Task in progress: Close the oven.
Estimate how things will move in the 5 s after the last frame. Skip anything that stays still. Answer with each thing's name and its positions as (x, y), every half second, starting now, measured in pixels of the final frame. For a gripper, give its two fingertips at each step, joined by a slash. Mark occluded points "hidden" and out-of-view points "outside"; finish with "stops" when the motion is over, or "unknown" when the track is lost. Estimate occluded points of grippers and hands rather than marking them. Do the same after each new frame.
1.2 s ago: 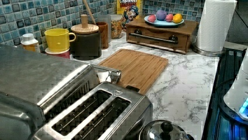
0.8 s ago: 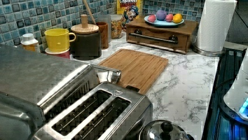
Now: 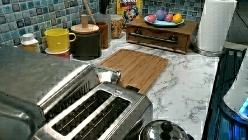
stainless steel oven door: (93, 72) (93, 72) (93, 72) (93, 72) (93, 72) (93, 72) (93, 72) (92, 70) (89, 65) (89, 66) (93, 72)
black robot gripper: (102, 14)/(104, 14) (109, 30)/(111, 30) (101, 46)/(104, 47) (94, 62)/(96, 63) (92, 66)/(95, 67) (93, 67)/(95, 67) (93, 67)/(96, 68) (94, 65)/(97, 65) (93, 60)/(96, 61) (79, 49)/(82, 50) (55, 36)/(59, 37)

